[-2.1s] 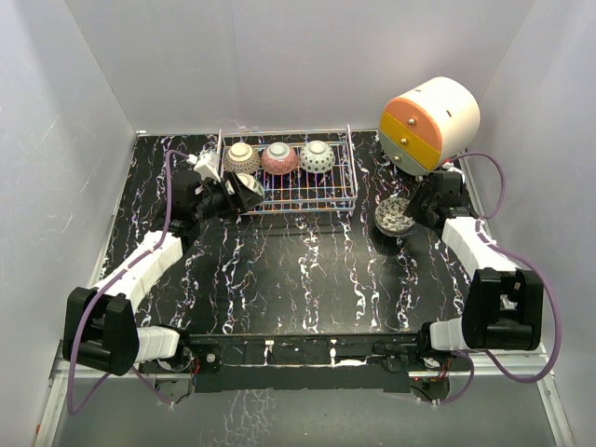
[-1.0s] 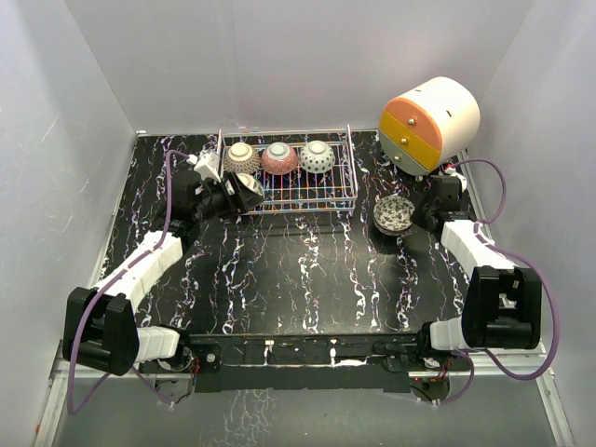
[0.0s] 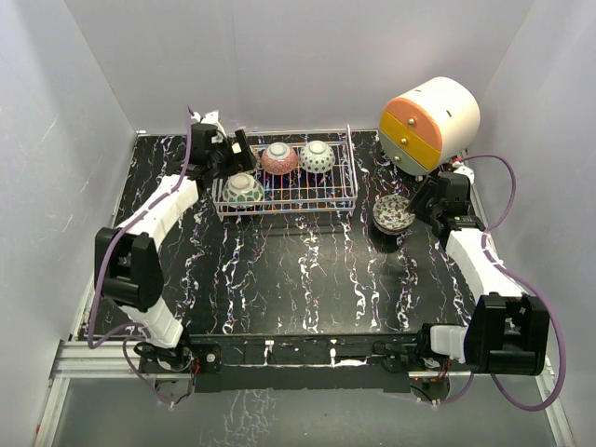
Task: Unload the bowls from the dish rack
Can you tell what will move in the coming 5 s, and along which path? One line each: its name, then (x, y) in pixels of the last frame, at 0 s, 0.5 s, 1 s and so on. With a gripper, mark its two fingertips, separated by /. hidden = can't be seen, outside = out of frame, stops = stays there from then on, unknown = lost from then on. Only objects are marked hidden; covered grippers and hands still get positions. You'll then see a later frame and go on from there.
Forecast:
green leaf-patterned bowl: (243, 189) (244, 189) (247, 190) (250, 190) (256, 188) (257, 188) (258, 188) stops
robot's left gripper: (231, 167)/(257, 160) (231, 176)/(254, 174) (236, 182)/(256, 182) (241, 179)/(256, 179) (247, 178)/(259, 178) (245, 165)/(265, 165) (246, 177)/(267, 176) (249, 173)/(267, 173) (250, 174)/(271, 175) (252, 175)/(274, 178) (256, 175)/(270, 176)

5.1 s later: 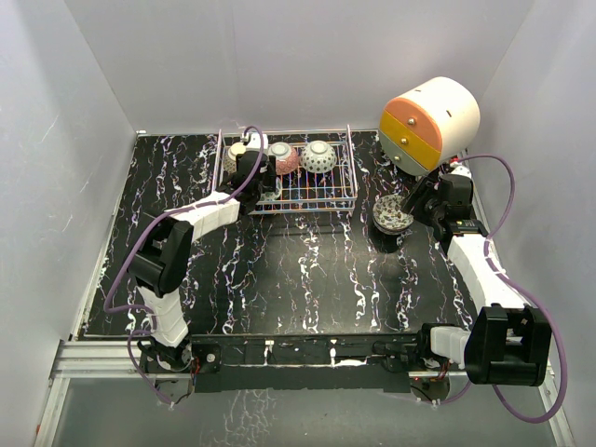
green leaf-patterned bowl: (263, 188) (263, 188) (264, 189) (264, 189) (264, 190) (264, 191) (264, 191) (265, 191) (265, 187) (267, 179) (269, 171)
robot's left gripper: (256, 175)/(270, 176) (256, 175)/(270, 176) (255, 164)/(270, 165) (254, 172)/(273, 173) (253, 177)/(276, 179) (258, 175)/(272, 176) (258, 175)/(272, 176) (258, 175)/(273, 177) (259, 169)/(274, 171) (261, 166)/(276, 167) (256, 159)/(268, 155)
robot's right gripper: (403, 202)/(418, 209) (402, 201)/(417, 208) (399, 191)/(414, 198) (399, 190)/(413, 196) (398, 190)/(413, 197) (398, 192)/(413, 199) (394, 182)/(409, 188) (350, 171)/(365, 175) (314, 173)/(330, 176) (297, 173)/(312, 178) (294, 167)/(308, 173)

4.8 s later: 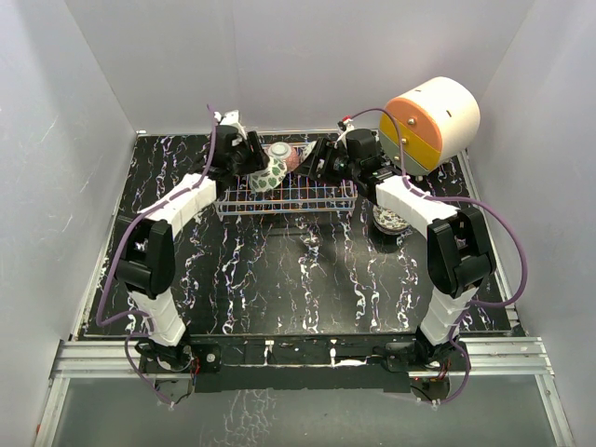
green leaf-patterned bowl: (267, 174) (277, 171) (279, 171) (280, 169) (280, 168) (281, 169) (286, 175) (316, 152) (380, 167) (407, 193) (405, 200)
robot's left gripper: (256, 160)/(269, 158) (266, 160)/(276, 155) (266, 163)/(274, 156) (268, 159)/(274, 151) (269, 160)/(274, 152) (271, 160)/(273, 155) (258, 167)/(267, 156) (233, 177)/(251, 168) (232, 182)/(251, 174) (232, 183)/(251, 175) (232, 187)/(251, 179)
robot's right gripper: (296, 170)/(311, 175) (290, 162)/(303, 168) (289, 160)/(300, 166) (288, 164)/(299, 171) (284, 162)/(292, 167) (282, 161)/(283, 162) (285, 171)/(285, 171) (307, 149)/(308, 149) (370, 159)/(371, 159) (399, 185)/(401, 186) (390, 187)/(391, 187)

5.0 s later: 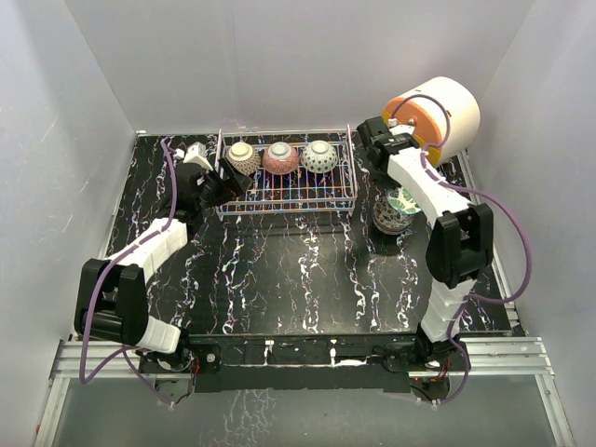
green leaf-patterned bowl: (404, 199) (400, 206) (395, 209) stops
robot's left gripper: (232, 187)/(251, 179) (232, 187)/(251, 179) (232, 188)/(251, 179) (233, 188)/(252, 180) (233, 190)/(252, 182) (233, 190)/(252, 182) (234, 190)/(253, 181) (238, 170)/(260, 161) (237, 146)/(262, 141) (234, 143)/(261, 141) (230, 143)/(257, 142)
robot's right gripper: (389, 187)/(390, 188) (387, 198)/(388, 198) (381, 203)/(383, 203) (378, 203)/(380, 203) (377, 203)/(382, 204) (380, 192)/(384, 193) (378, 189)/(383, 190) (348, 141)/(375, 147) (327, 143)/(352, 145) (328, 144)/(352, 146) (324, 151)/(347, 152)

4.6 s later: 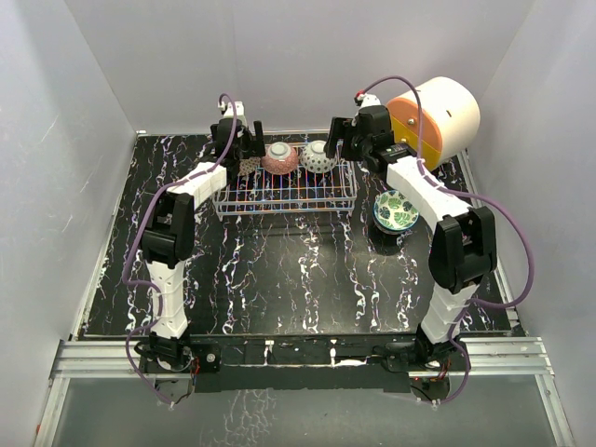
brown patterned cream bowl: (243, 160) (240, 160) (237, 160) (236, 161) (236, 161) (239, 159) (243, 157) (249, 154) (256, 151) (263, 148) (265, 147)
robot's left gripper: (233, 143)/(260, 141) (229, 143)/(256, 143) (224, 145)/(250, 144) (226, 146)/(241, 145) (226, 146)/(241, 145) (230, 149)/(245, 148) (233, 148)/(247, 146) (238, 140)/(251, 138) (242, 136)/(253, 132) (249, 136)/(258, 130) (252, 139)/(259, 132)
robot's right gripper: (326, 148)/(350, 149) (324, 150)/(347, 151) (322, 153)/(345, 154) (322, 153)/(345, 154) (321, 154)/(344, 155) (321, 154)/(343, 155) (320, 154)/(343, 155) (319, 155)/(341, 155) (298, 147)/(314, 150) (281, 147)/(293, 151) (276, 138)/(286, 144)

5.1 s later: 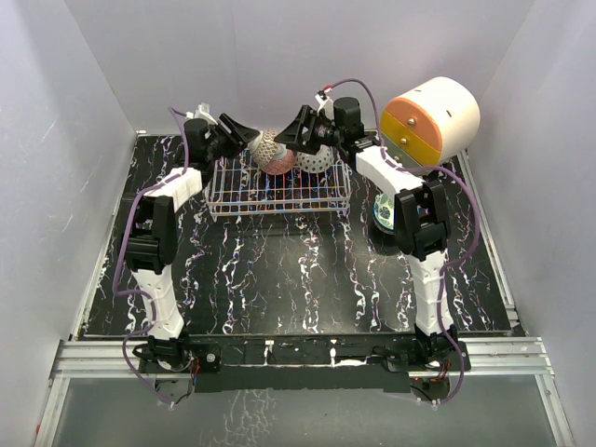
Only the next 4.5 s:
brown patterned cream bowl: (265, 147) (266, 144) (266, 141) (266, 141) (266, 141) (271, 141) (297, 131) (360, 138) (398, 165) (402, 189)
robot's right gripper: (276, 139)/(286, 144) (273, 136)/(282, 143) (270, 137)/(277, 145) (264, 136)/(270, 142) (264, 137)/(265, 138) (265, 138)/(266, 138) (283, 130)/(284, 130) (343, 129)/(345, 129) (394, 160)/(396, 161) (384, 172)/(385, 173)

